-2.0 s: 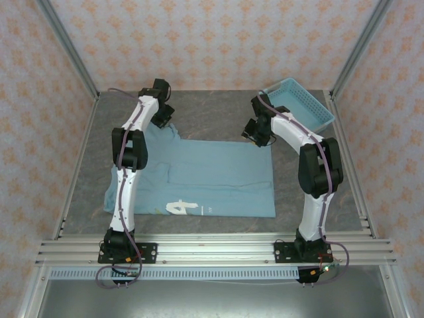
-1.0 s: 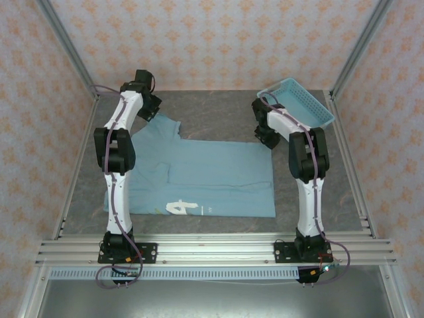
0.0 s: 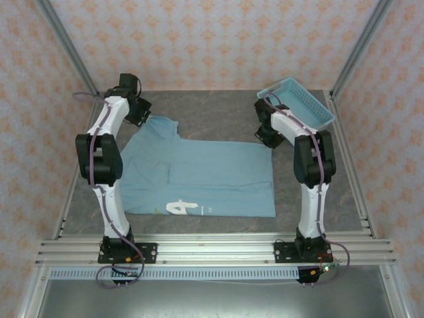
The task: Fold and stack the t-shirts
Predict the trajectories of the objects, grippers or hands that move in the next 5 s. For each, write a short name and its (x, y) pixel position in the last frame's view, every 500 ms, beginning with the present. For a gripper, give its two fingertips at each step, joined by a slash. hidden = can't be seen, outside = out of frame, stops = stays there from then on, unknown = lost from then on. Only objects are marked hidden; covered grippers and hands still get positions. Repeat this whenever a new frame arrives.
light blue t-shirt: (189, 173) (189, 176) (189, 184) (189, 187) (189, 188) (189, 188) (189, 188) (190, 188) (191, 186) (196, 180) (197, 175)
robot's left gripper: (147, 117)/(147, 117) (133, 140)/(133, 140) (121, 173)/(121, 173) (112, 178)/(112, 178) (118, 198)/(118, 198) (113, 187)/(113, 187) (118, 200)/(120, 196) (116, 167)/(122, 156) (122, 161)/(127, 156) (121, 155)/(121, 155) (117, 158)/(123, 152)
robot's right gripper: (269, 144)/(269, 144) (268, 150)/(268, 150) (271, 170)/(271, 170) (272, 169)/(272, 169) (272, 184)/(272, 184) (274, 184)/(274, 184) (272, 188)/(278, 192) (260, 174)/(262, 176) (255, 172)/(257, 174) (262, 159)/(262, 159) (260, 151)/(264, 153)

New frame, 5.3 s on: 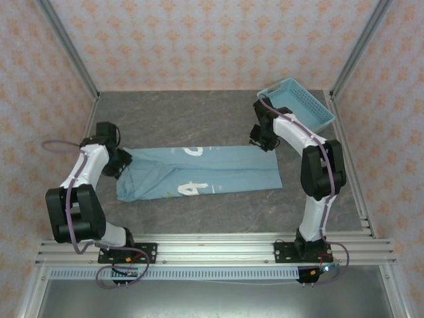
robot's left gripper: (120, 173)/(126, 166) (130, 199)/(135, 190) (132, 198)/(137, 190) (134, 195)/(138, 191) (136, 192)/(136, 192) (146, 193)/(146, 193) (142, 190)/(142, 190) (132, 184)/(132, 184) (125, 184)/(125, 184) (117, 178)/(126, 171) (152, 187)/(156, 183)
robot's right gripper: (255, 145)/(260, 148) (245, 157)/(251, 159) (245, 159)/(251, 162) (245, 159)/(250, 162) (245, 159)/(251, 162) (245, 159)/(251, 162) (245, 159)/(251, 162) (248, 160)/(253, 162) (249, 161)/(254, 163) (255, 156)/(261, 159) (260, 155)/(265, 156)

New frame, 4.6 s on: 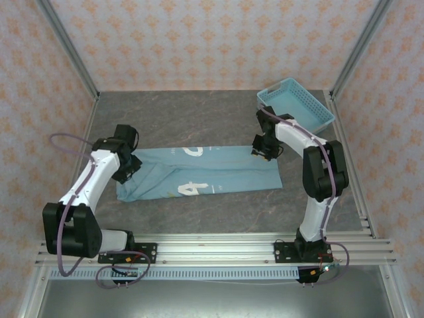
light blue t-shirt: (198, 172) (202, 164) (209, 156) (216, 150) (216, 150) (216, 151) (215, 153) (214, 155) (214, 144) (213, 134) (214, 132)
robot's left gripper: (124, 178)/(131, 171) (153, 186)/(157, 182) (169, 132)/(173, 129) (199, 111)/(203, 105) (185, 119)/(193, 112) (190, 210)/(200, 206) (197, 212)/(197, 212) (193, 218)/(193, 218) (190, 191)/(190, 191) (191, 143)/(191, 143) (189, 139)/(196, 132)
robot's right gripper: (256, 155)/(262, 158) (262, 158)/(266, 159) (258, 184)/(263, 186) (224, 193)/(229, 196) (247, 164)/(255, 172) (240, 197)/(251, 202) (243, 206)/(248, 209) (239, 214)/(239, 214) (242, 187)/(242, 187) (238, 144)/(238, 144) (237, 135)/(243, 140)

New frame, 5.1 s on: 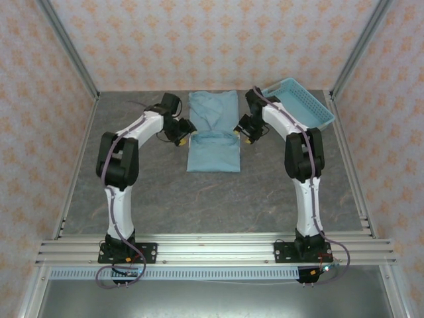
light blue t-shirt: (214, 132) (214, 132) (214, 123) (213, 120) (213, 147) (213, 164) (212, 159) (210, 151) (209, 146) (208, 144) (181, 133)
robot's left gripper: (185, 141)/(194, 133) (187, 175)/(195, 165) (196, 163)/(196, 163) (193, 120)/(193, 120) (189, 196)/(189, 196) (184, 193)/(184, 193) (188, 144)/(188, 144) (183, 129)/(191, 120) (198, 164)/(205, 152) (209, 169)/(211, 159) (183, 149)/(183, 149)
robot's right gripper: (238, 134)/(245, 140) (234, 166)/(243, 173) (235, 166)/(235, 166) (238, 120)/(238, 120) (238, 188)/(238, 188) (241, 189)/(241, 189) (240, 153)/(240, 153) (235, 121)/(241, 129) (244, 135)/(251, 144) (245, 137)/(250, 147) (251, 140)/(256, 150)

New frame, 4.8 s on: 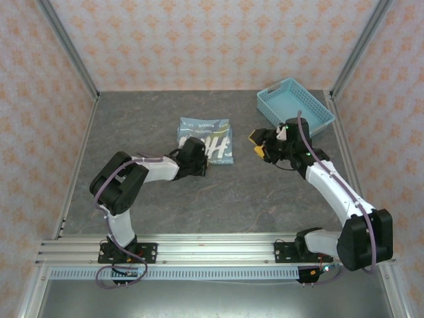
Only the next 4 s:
light blue t-shirt: (205, 141) (144, 122) (135, 116) (126, 110) stops
robot's left gripper: (206, 160)/(206, 160) (143, 136)/(143, 136) (126, 122)/(126, 121) (116, 127)/(124, 108) (106, 131)/(126, 111) (115, 163)/(139, 157) (122, 149)/(145, 145) stops
robot's right gripper: (250, 138)/(255, 148) (250, 141)/(256, 151) (248, 138)/(253, 148) (246, 120)/(254, 134) (271, 108)/(289, 126) (295, 149)/(317, 159) (297, 145)/(319, 154) (292, 147)/(314, 155) (290, 146)/(312, 153)

